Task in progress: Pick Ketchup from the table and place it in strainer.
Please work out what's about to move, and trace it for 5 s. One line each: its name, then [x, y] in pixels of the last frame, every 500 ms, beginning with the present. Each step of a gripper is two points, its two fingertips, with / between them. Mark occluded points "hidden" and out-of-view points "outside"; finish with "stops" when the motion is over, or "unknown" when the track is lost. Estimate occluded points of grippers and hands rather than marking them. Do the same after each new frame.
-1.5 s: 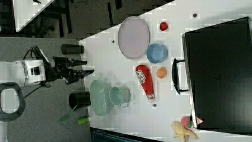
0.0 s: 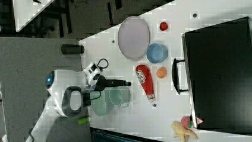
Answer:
red ketchup bottle: [146, 82] [146, 82] [146, 82] [144, 82] [133, 82] [122, 82] [109, 86] [96, 92] [83, 97] [92, 96] [95, 95]
black robot gripper: [131, 84]/[125, 83] [137, 78]/[130, 79] [148, 78]/[137, 80] [154, 83]/[142, 85] [143, 82]/[131, 84] [131, 81]/[119, 83] [118, 87]/[107, 89] [105, 93]/[94, 95] [91, 99]/[81, 101] [98, 98]/[88, 100] [95, 97]/[85, 99]

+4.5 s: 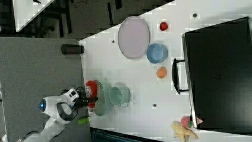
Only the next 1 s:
red ketchup bottle: [91, 96] [95, 95] [99, 95]
black robot gripper: [98, 98]/[88, 100] [95, 97]/[85, 99] [92, 95]/[83, 97]

